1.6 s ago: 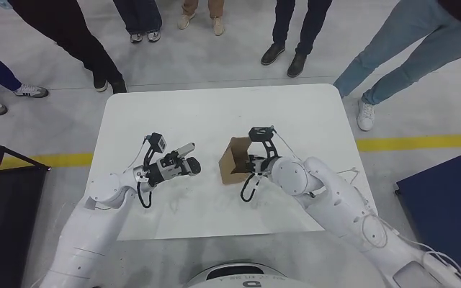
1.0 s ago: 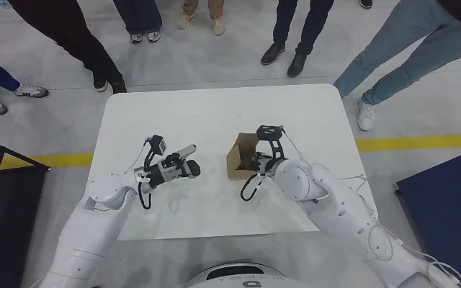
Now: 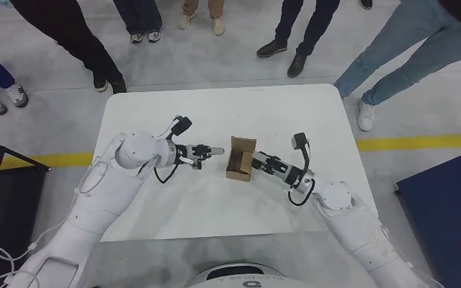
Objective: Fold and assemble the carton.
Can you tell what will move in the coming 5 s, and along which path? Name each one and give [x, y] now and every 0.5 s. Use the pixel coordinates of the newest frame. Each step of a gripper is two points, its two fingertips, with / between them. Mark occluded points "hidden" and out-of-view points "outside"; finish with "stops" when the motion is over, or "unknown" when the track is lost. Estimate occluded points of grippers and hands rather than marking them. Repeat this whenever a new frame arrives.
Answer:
brown cardboard carton: [241, 161] [241, 160] [241, 160] [238, 159] [237, 159] [237, 160] [237, 158] [238, 155] [238, 152] [235, 155] [232, 158]
robot's left gripper: [199, 162]/[224, 150] [214, 160]/[235, 152] [224, 159]/[238, 156] [230, 161]/[231, 161] [223, 158]/[236, 156] [197, 154]/[212, 136] [197, 145]/[207, 123] [225, 128]/[239, 106] [229, 136]/[241, 113] [224, 146]/[232, 124] [216, 143]/[221, 122]
robot's right gripper: [253, 152]/[254, 157] [257, 149]/[256, 157] [256, 151]/[255, 158] [255, 151]/[255, 158] [258, 147]/[258, 154] [261, 147]/[261, 155] [239, 181]/[262, 156] [244, 177]/[276, 156] [253, 164]/[286, 149] [249, 156]/[283, 141] [245, 158]/[278, 142]

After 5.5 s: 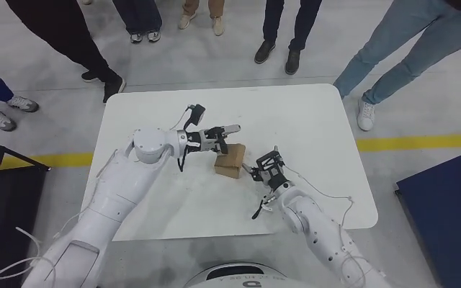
robot's left gripper: [226, 147]/[240, 127] [228, 152]/[245, 133] [227, 154]/[245, 135] [228, 154]/[247, 136] [229, 154]/[248, 136] [230, 154]/[248, 136] [212, 136]/[222, 115] [213, 155]/[223, 133] [218, 154]/[228, 132] stops
robot's right gripper: [240, 166]/[273, 147] [250, 158]/[285, 142] [255, 156]/[292, 142] [247, 164]/[282, 148] [246, 163]/[281, 147] [245, 164]/[279, 147] [245, 165]/[276, 146] [227, 173]/[251, 152] [222, 172]/[242, 154] [225, 160]/[241, 148] [228, 155]/[235, 150]

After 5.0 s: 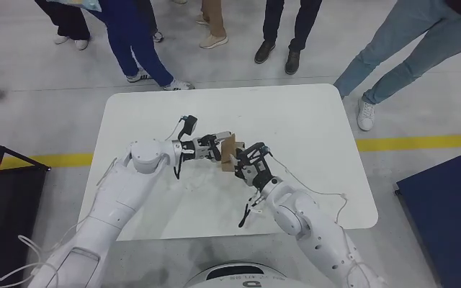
robot's left gripper: [219, 154]/[231, 133] [218, 153]/[230, 132] [215, 150]/[225, 129] [204, 143]/[210, 120] [210, 140]/[216, 116] [220, 146]/[233, 125] [219, 148]/[231, 128] [199, 151]/[210, 133] [202, 164]/[218, 146] [205, 161]/[223, 144] [206, 163]/[225, 147]
robot's right gripper: [228, 155]/[235, 150] [233, 153]/[233, 153] [235, 150]/[259, 140] [230, 164]/[254, 147] [229, 172]/[250, 151] [242, 157]/[268, 142] [234, 158]/[261, 142] [235, 156]/[262, 140] [237, 153]/[263, 139] [237, 152]/[261, 139] [235, 153]/[259, 139]

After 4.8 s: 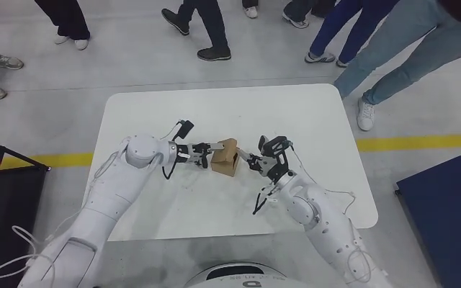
robot's left gripper: [206, 162]/[224, 145] [207, 163]/[225, 147] [208, 164]/[226, 148] [209, 162]/[227, 146] [209, 162]/[227, 146] [208, 165]/[228, 149] [206, 167]/[228, 153] [208, 156]/[225, 139] [175, 154]/[177, 135] stops
robot's right gripper: [236, 153]/[260, 138] [235, 154]/[258, 140] [233, 155]/[254, 142] [233, 154]/[253, 142] [230, 156]/[252, 142] [232, 155]/[256, 140] [233, 151]/[256, 138] [233, 147]/[253, 135] [226, 144]/[227, 144] [219, 152]/[219, 151] [220, 150]/[220, 150]

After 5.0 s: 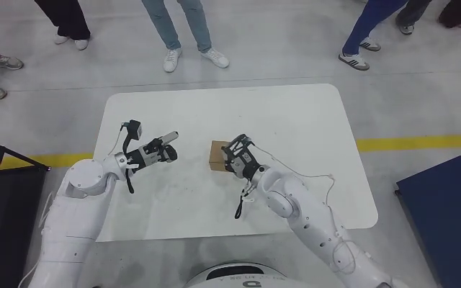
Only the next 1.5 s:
robot's right gripper: [220, 150]/[220, 150] [237, 143]/[237, 142] [235, 158]/[235, 157] [233, 158]/[233, 158]

